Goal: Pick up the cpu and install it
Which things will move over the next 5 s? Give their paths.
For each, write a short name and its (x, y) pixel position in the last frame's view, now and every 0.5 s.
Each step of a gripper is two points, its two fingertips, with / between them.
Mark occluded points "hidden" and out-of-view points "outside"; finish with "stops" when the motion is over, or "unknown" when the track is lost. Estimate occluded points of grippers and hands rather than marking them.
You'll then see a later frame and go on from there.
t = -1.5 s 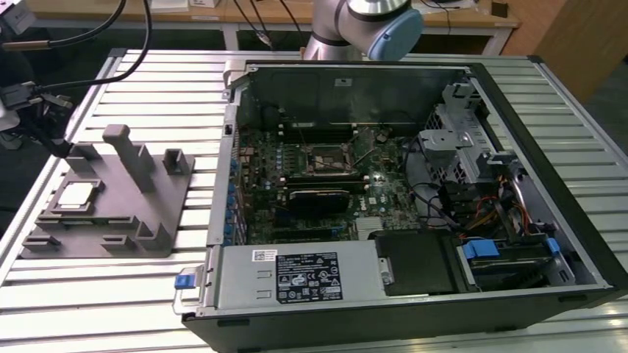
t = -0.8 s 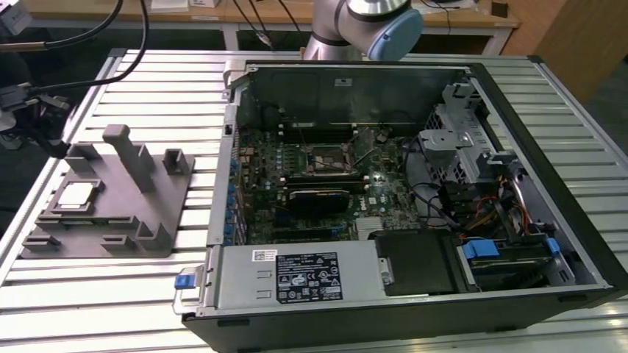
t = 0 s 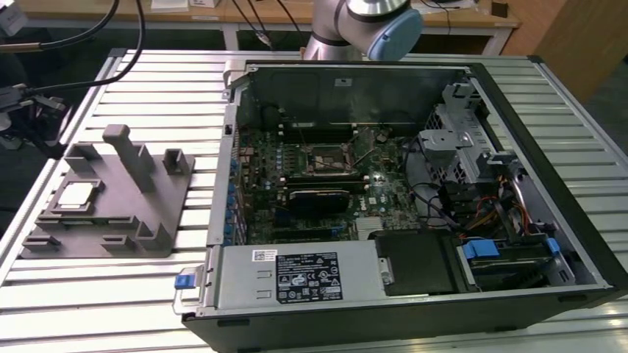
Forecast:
gripper: (59, 153)/(58, 153) (57, 153)/(57, 153) (55, 154)/(55, 154) (53, 156)/(53, 156) (52, 160)/(52, 160) (52, 164)/(51, 164) (52, 168)/(51, 168) (54, 172)/(54, 172) (58, 176)/(57, 176) (61, 179)/(61, 179) (64, 183)/(64, 183)

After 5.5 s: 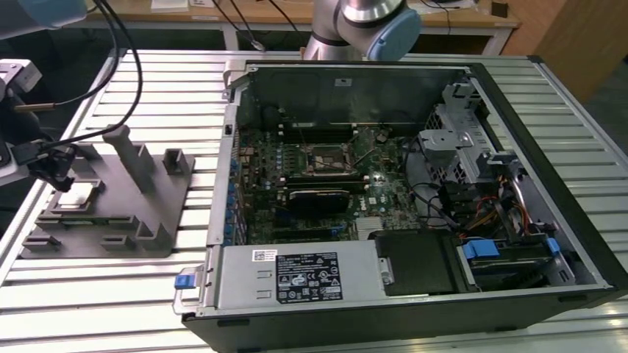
gripper: (67, 186)/(67, 186) (71, 187)/(71, 187) (71, 187)/(71, 187) (75, 188)/(67, 187) (81, 187)/(60, 187) (84, 187)/(57, 187) (85, 188)/(58, 188) (86, 189)/(59, 190) stops

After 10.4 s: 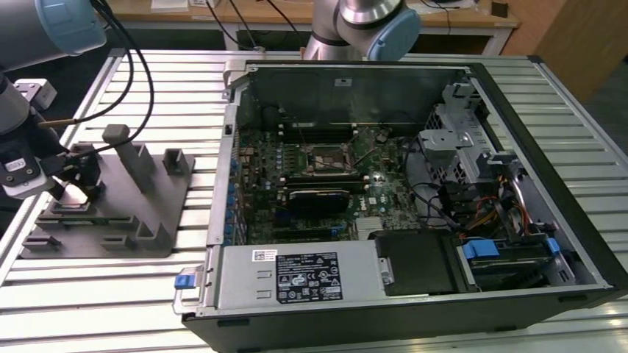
silver square CPU: (76, 194) (73, 191) (71, 189) (68, 185) (63, 181) (59, 176) (55, 174) (50, 170) (45, 165) (40, 159) (33, 152)
gripper: (94, 194)/(66, 195) (93, 194)/(66, 195) (90, 190)/(62, 191) (86, 186)/(58, 187) (83, 182)/(54, 183) (79, 177)/(50, 178) (76, 174)/(46, 174) (72, 169)/(42, 170) (68, 164)/(37, 165) (63, 159)/(32, 159) (58, 153)/(26, 154)

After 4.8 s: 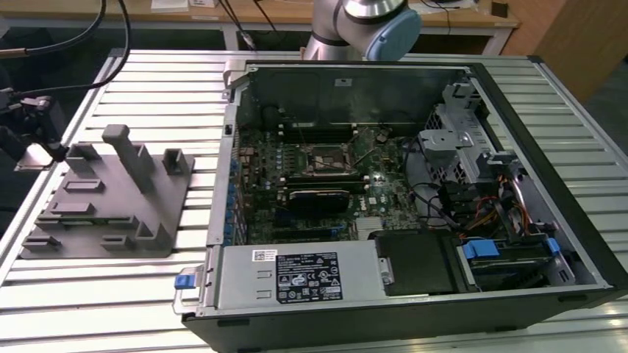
silver square CPU: (36, 155) (28, 147) (21, 139) (15, 132) (10, 126) (5, 119) (0, 113) hidden hidden hidden hidden
gripper: (60, 155)/(28, 156) (55, 149)/(22, 149) (49, 141)/(15, 142) (43, 134)/(8, 135) (38, 128)/(3, 129) (32, 122)/outside (26, 115)/outside (21, 108)/outside (16, 102)/outside (11, 96)/outside (11, 96)/outside

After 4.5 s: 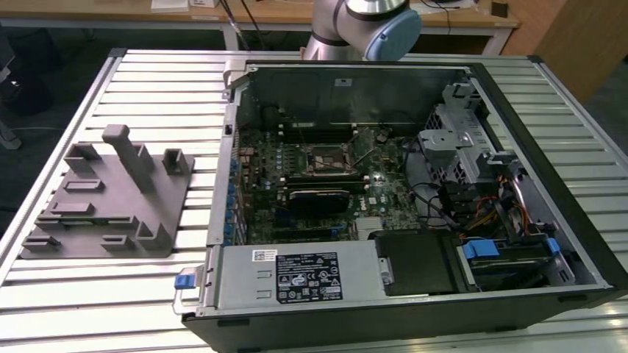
silver square CPU: hidden hidden hidden (0, 93) (3, 93) (7, 93) (11, 93) (15, 93) (20, 93) (26, 93) (32, 93)
gripper: (11, 96)/outside (11, 96)/outside (13, 96)/outside (21, 96)/outside (29, 96)/outside (36, 96)/outside (41, 96)/(2, 96) (45, 96)/(7, 96) (50, 96)/(12, 96) (56, 95)/(18, 96) (62, 95)/(24, 96)

